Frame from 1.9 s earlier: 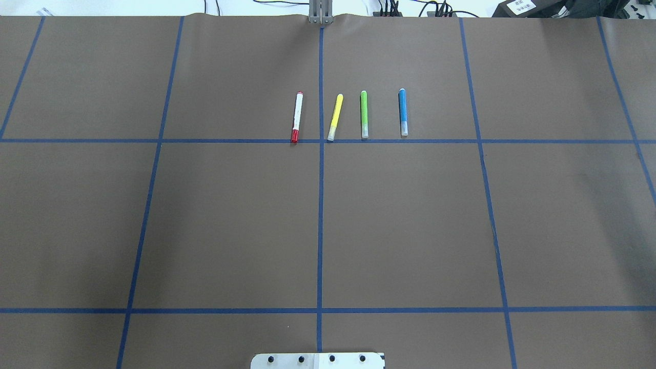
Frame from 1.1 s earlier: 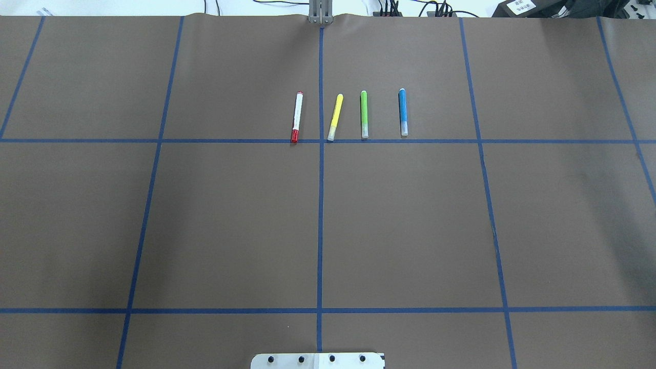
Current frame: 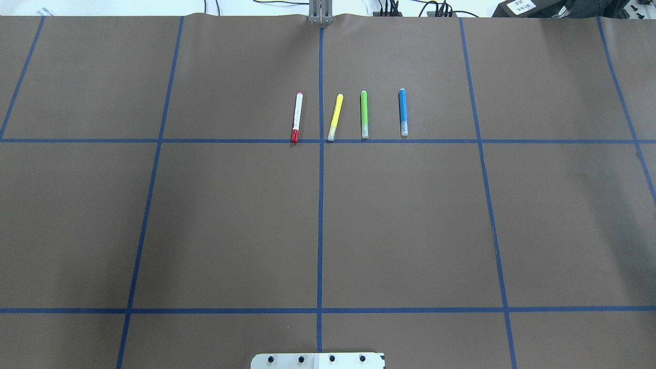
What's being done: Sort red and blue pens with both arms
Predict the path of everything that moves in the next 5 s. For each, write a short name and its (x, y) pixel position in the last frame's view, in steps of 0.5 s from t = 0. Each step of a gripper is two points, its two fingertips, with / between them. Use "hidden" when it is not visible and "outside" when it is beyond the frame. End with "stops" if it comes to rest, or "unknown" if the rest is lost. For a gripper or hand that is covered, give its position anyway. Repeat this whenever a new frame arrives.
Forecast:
robot's left gripper: outside outside outside (16, 121)/(54, 124) (125, 111)/(162, 119) (208, 107)/(242, 115) (252, 114)/(285, 123) (269, 123)/(296, 130) (278, 127)/(302, 133) (282, 129)/(302, 134) (284, 131)/(303, 136)
robot's right gripper: outside outside outside outside outside (654, 169)/outside stops

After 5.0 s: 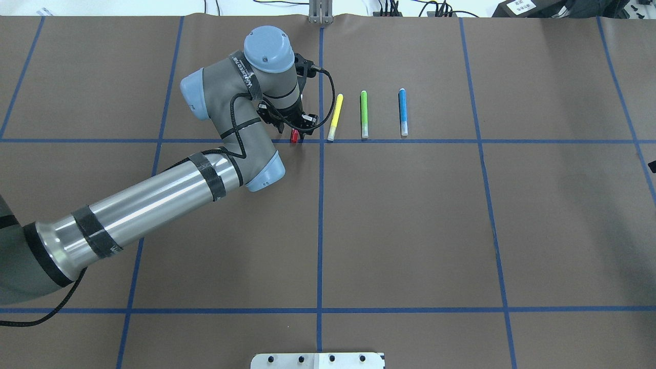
white pen with red cap: (297, 118) (297, 116) (287, 107) (192, 97) (81, 81) hidden hidden hidden hidden hidden hidden
robot's left gripper: (284, 131)/(303, 136) (288, 134)/(300, 138) (287, 125)/(293, 126) (207, 121)/(213, 121) (78, 100)/(85, 99) outside outside outside outside outside outside
robot's right gripper: (653, 170)/outside (652, 170)/outside (652, 171)/outside (653, 171)/outside (651, 170)/outside (649, 167)/outside (648, 166)/outside (648, 169)/outside (643, 173)/outside (637, 178)/outside (626, 182)/outside

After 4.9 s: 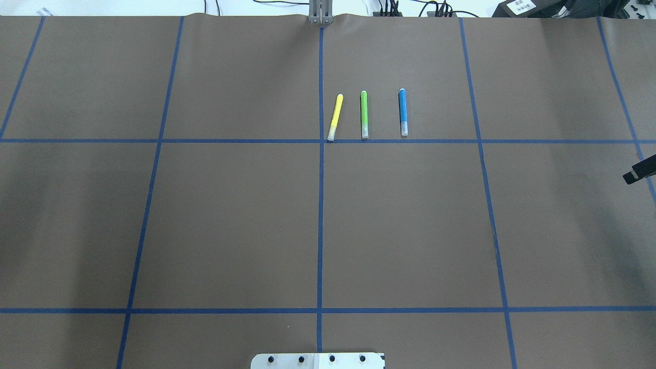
robot's right gripper: (628, 181)/outside (624, 185)/(655, 177) (622, 186)/(654, 179) (621, 187)/(652, 179) (620, 188)/(651, 180) (619, 187)/(650, 179) (598, 170)/(630, 164) (560, 147)/(593, 145) (490, 124)/(526, 124) (427, 118)/(462, 118) (396, 125)/(429, 127)

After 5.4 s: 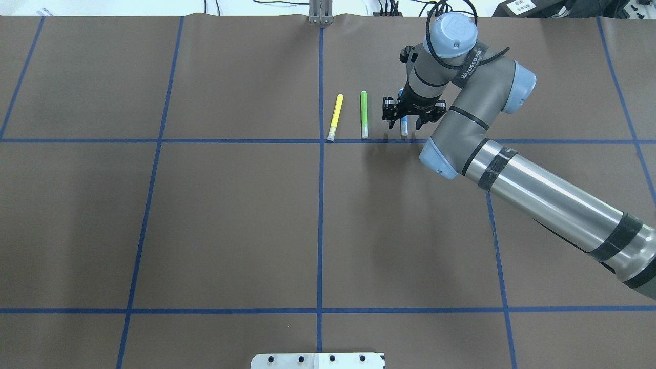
blue pen: (403, 112) (403, 112) (403, 112) (411, 110) (449, 105) (525, 112) (590, 121) hidden hidden hidden hidden
robot's right gripper: (391, 127)/(417, 128) (394, 130)/(410, 131) (398, 133)/(406, 134) (404, 132)/(410, 132) (444, 127)/(451, 128) (516, 134)/(523, 135) (618, 152)/(625, 153) outside outside outside outside

